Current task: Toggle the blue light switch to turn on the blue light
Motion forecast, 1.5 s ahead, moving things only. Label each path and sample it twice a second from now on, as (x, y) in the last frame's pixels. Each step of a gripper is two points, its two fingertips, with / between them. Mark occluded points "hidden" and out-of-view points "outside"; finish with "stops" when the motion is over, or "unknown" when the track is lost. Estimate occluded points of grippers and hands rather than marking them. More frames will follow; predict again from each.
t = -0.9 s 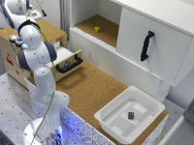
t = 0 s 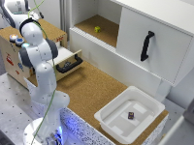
gripper: (21, 28)/(20, 28) (20, 31)/(20, 31) (19, 34)/(19, 34) (21, 34)/(21, 34)

